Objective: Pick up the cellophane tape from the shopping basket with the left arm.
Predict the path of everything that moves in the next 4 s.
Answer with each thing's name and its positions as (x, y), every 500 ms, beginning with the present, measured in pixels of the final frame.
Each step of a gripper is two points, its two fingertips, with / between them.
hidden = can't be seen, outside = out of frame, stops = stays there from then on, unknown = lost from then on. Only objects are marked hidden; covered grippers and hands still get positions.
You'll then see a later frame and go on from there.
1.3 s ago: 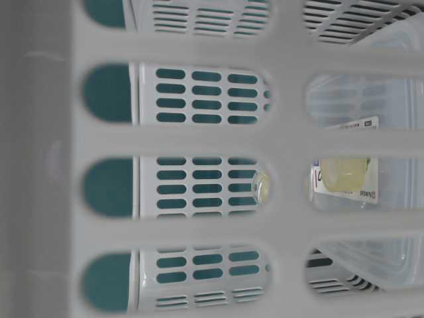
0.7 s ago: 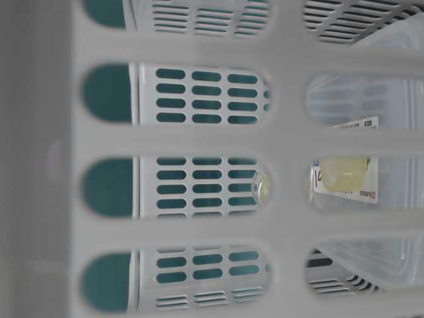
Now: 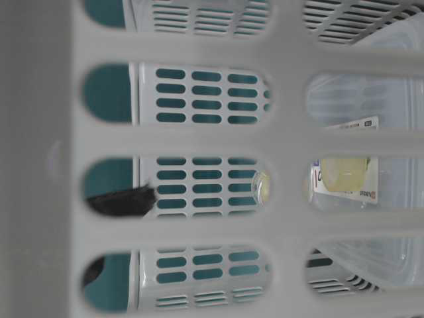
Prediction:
yellow cellophane tape roll: (344, 164) (344, 164) (345, 164) (302, 158) (238, 149) hidden hidden hidden (87, 158)
black robot gripper: (158, 197)/(149, 187) (278, 162)/(263, 159) (360, 163)/(343, 160) (323, 160)/(310, 158) (245, 154)/(235, 153) outside outside outside outside

